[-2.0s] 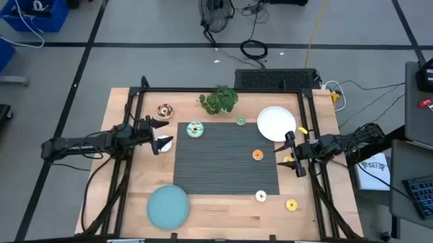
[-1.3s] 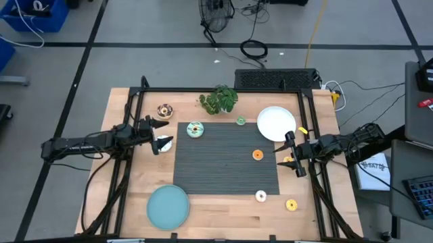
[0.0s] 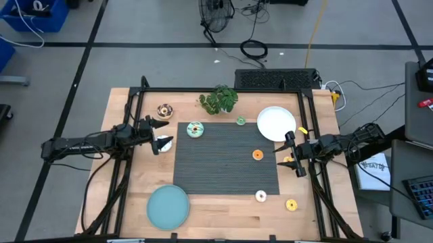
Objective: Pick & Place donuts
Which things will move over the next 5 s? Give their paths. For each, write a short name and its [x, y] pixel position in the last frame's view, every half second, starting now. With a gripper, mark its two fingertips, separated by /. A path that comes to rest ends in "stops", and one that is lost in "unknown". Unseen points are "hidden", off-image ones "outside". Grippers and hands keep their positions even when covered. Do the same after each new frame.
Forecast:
robot's right gripper: [275, 165]/[272, 154] [275, 165]/[272, 154] [275, 165]/[272, 154] [275, 165]/[272, 154] [281, 160]/[276, 150] [279, 158]/[275, 149] [273, 152]/[276, 146] [287, 160]/[290, 157] [289, 161]/[296, 156] [287, 163]/[295, 158] [285, 166]/[292, 162]

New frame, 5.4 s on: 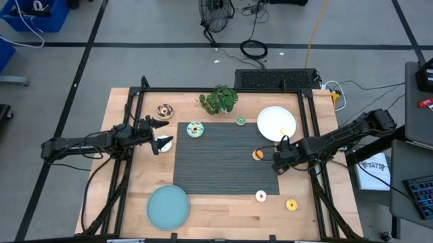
yellow donut: hidden hidden [240, 165] [237, 169] [236, 160] [235, 155] [235, 157] stops
robot's left gripper: [170, 123]/[174, 137] [170, 123]/[174, 137] [170, 122]/[174, 135] [170, 122]/[173, 134] [177, 131]/[179, 146] [201, 141]/[201, 159] [233, 151]/[230, 168] [237, 149]/[233, 167] [237, 156]/[233, 169] [238, 156]/[236, 165] [237, 158]/[236, 162]
robot's right gripper: [280, 165]/[285, 162] [255, 167]/[257, 163] [237, 169]/[235, 163] [235, 172]/[234, 166] [235, 163]/[235, 157] [234, 157]/[234, 151] [235, 160]/[236, 154] [235, 163]/[235, 157] stops

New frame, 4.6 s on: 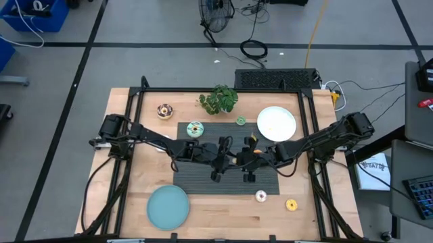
yellow donut: [235, 161] [235, 161] hidden hidden [200, 163] [189, 174] [179, 184] [170, 192] stops
robot's left gripper: [238, 156]/[236, 165] [237, 159]/[236, 161] [237, 158]/[236, 161] [224, 158]/[223, 159] [197, 162]/[197, 164] [168, 193]/[167, 194] [170, 189]/[169, 193] [169, 186]/[168, 196] [171, 188]/[167, 200] [167, 167]/[164, 178] [161, 149]/[160, 157]
robot's right gripper: [234, 163]/[235, 157] [234, 163]/[234, 158] [233, 165]/[234, 159] [243, 161]/[244, 155] [257, 151]/[258, 146] stops

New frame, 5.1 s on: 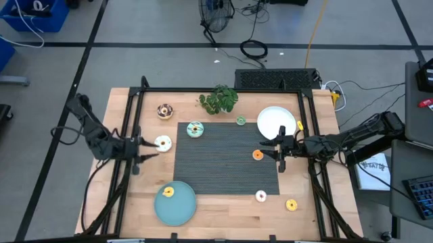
yellow donut: [292, 205] [292, 205] [292, 205] [292, 205] hidden hidden hidden hidden hidden [272, 205] [273, 205]
robot's left gripper: [161, 145]/[161, 152] [163, 138]/[163, 144] [167, 139]/[167, 145] stops
robot's right gripper: [260, 149]/[260, 143] [260, 149]/[260, 143] [262, 162]/[260, 157] [276, 200]/[278, 197] [295, 208]/[298, 205] [290, 205]/[294, 203] [286, 204]/[289, 201] [283, 208]/[285, 207] [276, 204]/[278, 202] [267, 207]/[268, 205] [247, 198]/[247, 195]

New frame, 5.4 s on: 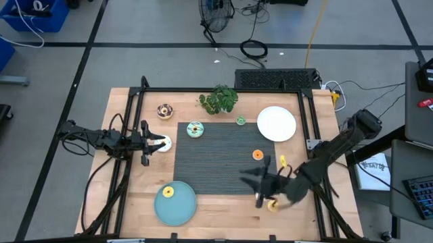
yellow donut: [273, 205] hidden hidden hidden hidden hidden hidden hidden hidden [241, 180] [238, 178]
robot's left gripper: [167, 138]/[167, 144] [167, 138]/[167, 144] [167, 138]/[167, 144] [167, 138]/[167, 144] [167, 138]/[167, 144] [167, 138]/[167, 144] [167, 138]/[167, 144] [167, 138]/[167, 144] [165, 136]/[165, 142] [172, 145]/[171, 151] [196, 158]/[195, 165]
robot's right gripper: [239, 176]/[240, 170] [264, 193]/[269, 182] [274, 211]/[280, 201] [270, 213]/[276, 204] [274, 213]/[280, 204] [272, 210]/[278, 201] [276, 211]/[280, 205] [264, 201]/[266, 197] [247, 192]/[248, 187] [240, 184]/[240, 179] [237, 181]/[238, 176]

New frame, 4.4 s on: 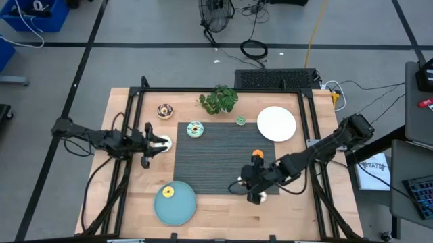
yellow donut: [242, 180] [239, 178] [235, 177] [232, 177] [230, 177] [229, 178] hidden hidden [206, 175] [191, 184] [179, 189]
robot's left gripper: [170, 142]/[170, 148] [191, 156]/[190, 163] [223, 164]/[220, 177] [232, 172]/[229, 184] [232, 172]/[229, 184] [232, 174]/[230, 182] [231, 176]/[230, 179] [231, 177]/[230, 179] [217, 172]/[217, 173] [187, 187]/[187, 188] [179, 187]/[179, 187]
robot's right gripper: [240, 184]/[241, 179] [237, 181]/[238, 176] [235, 179]/[235, 174] [232, 179]/[232, 174] [228, 180]/[229, 175] [228, 180]/[229, 175] [228, 180]/[228, 175] [229, 181]/[230, 174] [239, 189]/[241, 175] stops

